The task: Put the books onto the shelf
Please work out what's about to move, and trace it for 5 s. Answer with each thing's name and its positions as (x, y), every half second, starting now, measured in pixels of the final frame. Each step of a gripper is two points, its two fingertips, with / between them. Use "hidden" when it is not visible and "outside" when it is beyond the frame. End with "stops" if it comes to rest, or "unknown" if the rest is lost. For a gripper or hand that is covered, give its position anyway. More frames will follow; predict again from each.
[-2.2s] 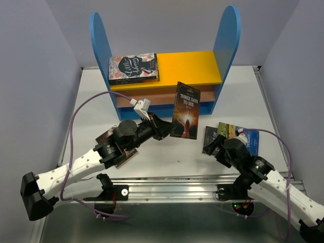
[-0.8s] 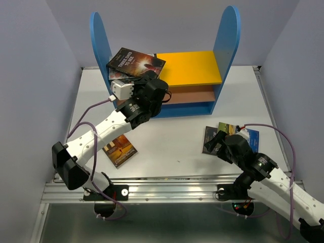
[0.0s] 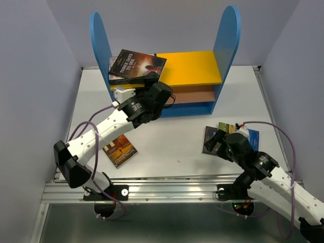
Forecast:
robot's left gripper: (149, 91)/(150, 75) (145, 104)/(155, 91) (125, 124)/(138, 115) (121, 127)/(134, 116) (116, 133)/(128, 122) (112, 139)/(123, 127) (112, 142)/(123, 131) (113, 143)/(124, 132) (125, 118)/(139, 108) (141, 85)/(144, 84) (139, 81)/(139, 81)
robot's right gripper: (205, 143)/(220, 150) (188, 135)/(203, 134) (182, 88)/(184, 88) (171, 69)/(173, 68) (167, 59)/(168, 59) (161, 58)/(162, 57) (156, 54)/(158, 53) (155, 52)/(168, 47) (177, 55)/(198, 51) (195, 97)/(213, 95) (204, 103)/(222, 103)

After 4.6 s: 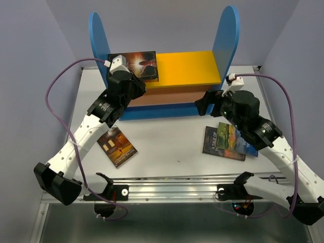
blue and green Animal Farm book: (237, 139) (237, 139) (237, 139) (237, 139) (237, 139) (237, 139) (237, 139) (232, 139) (226, 138) (223, 138) (222, 135)
robot's left gripper: (143, 84)/(144, 84) (138, 80)/(138, 80) (138, 80)/(138, 80) (139, 78)/(139, 78) (135, 108)/(148, 104) (156, 134)/(169, 132) (182, 128)/(195, 127) (196, 131)/(209, 132) (201, 135)/(212, 136) (202, 136)/(205, 136) (202, 136)/(205, 136)
robot's right gripper: (196, 100)/(214, 99) (205, 104)/(223, 104) (207, 110)/(225, 111) (210, 112)/(228, 114) (216, 120)/(234, 126) (250, 119)/(262, 133) (255, 128)/(261, 144) (248, 125)/(252, 139) (237, 128)/(241, 138) (236, 127)/(241, 136) (234, 123)/(241, 130)

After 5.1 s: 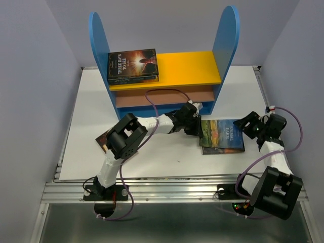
blue and green Animal Farm book: (221, 134) (212, 143) (200, 148) (190, 147) (181, 145) (181, 144) (180, 144) (176, 143) (181, 127) (180, 136) (176, 147)
robot's left gripper: (201, 136)/(203, 136) (192, 140)/(194, 140) (181, 140)/(183, 140) (170, 141)/(171, 141) (159, 141)/(161, 141) (159, 143)/(160, 142) (160, 143)/(161, 142) (160, 141)/(161, 140) (152, 125)/(165, 125) (156, 123)/(166, 142) (162, 129)/(168, 151)
robot's right gripper: (233, 122)/(239, 127) (226, 123)/(236, 132) (231, 121)/(242, 130) (223, 119)/(237, 125) (184, 142)/(197, 133) (175, 164)/(184, 148) (170, 156)/(178, 143) (173, 148)/(173, 147) (185, 131)/(186, 130) (185, 133)/(185, 132) (184, 152)/(184, 150)

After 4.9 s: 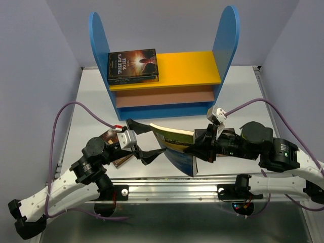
blue and green Animal Farm book: (176, 147) (176, 147) (169, 111) (166, 69) (152, 54) (143, 58) (142, 61) (141, 64) (139, 66) stops
robot's left gripper: (158, 127)/(166, 148) (175, 145)/(175, 153) (166, 121)/(167, 121) (158, 63)/(160, 64) (142, 62)/(143, 63) (130, 60)/(130, 61) (133, 64)/(133, 65) (125, 56)/(136, 73) (124, 65)/(136, 82) (122, 65)/(142, 76) (111, 101)/(128, 99)
robot's right gripper: (183, 149)/(183, 148) (185, 150)/(185, 149) (191, 129)/(208, 118) (200, 122)/(220, 115) (195, 124)/(214, 117) (200, 124)/(219, 117) (200, 126)/(219, 119) (196, 128)/(215, 120) (180, 116)/(202, 110) (175, 83)/(195, 79) (171, 70)/(189, 63)

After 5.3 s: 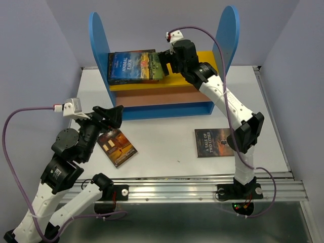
robot's left gripper: (107, 108)/(123, 105) (114, 110)/(130, 107) (125, 101)/(142, 98) (139, 86)/(157, 87) (139, 76)/(158, 78) (139, 77)/(158, 81) (147, 89)/(164, 95) (146, 82)/(163, 89) (141, 78)/(158, 86) (136, 82)/(152, 89) (158, 125)/(171, 130)
robot's right gripper: (166, 65)/(183, 57) (159, 60)/(177, 53) (160, 56)/(178, 49) (186, 67)/(206, 64) (192, 91)/(212, 89) (195, 105)/(214, 103) (201, 114)/(219, 113) (202, 115)/(220, 115) (202, 115)/(221, 114) (204, 117)/(222, 117) (220, 127)/(238, 133)

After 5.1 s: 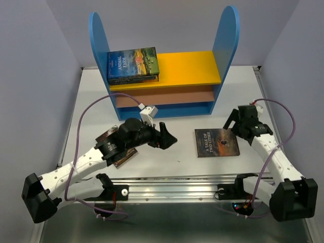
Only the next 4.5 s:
dark A Tale of Two Cities book: (217, 142) (217, 142) (190, 140) (190, 140) (189, 140) (187, 141) (186, 140) (186, 139) (187, 138) (188, 134)
robot's left gripper: (164, 135)/(176, 139) (174, 154)/(188, 158) (171, 154)/(185, 155) (169, 153)/(183, 148) (175, 150)/(184, 144) (175, 149)/(181, 145) (175, 149)/(180, 145) (170, 151)/(183, 144) (173, 143)/(187, 152) (178, 128)/(186, 147)
robot's right gripper: (227, 127)/(243, 135) (224, 136)/(237, 146) (193, 154)/(206, 159) (196, 136)/(212, 139) (197, 131)/(211, 132) (193, 137)/(203, 137) (193, 137)/(198, 137) (200, 136)/(200, 136) (195, 133)/(195, 133) (198, 128)/(198, 128)

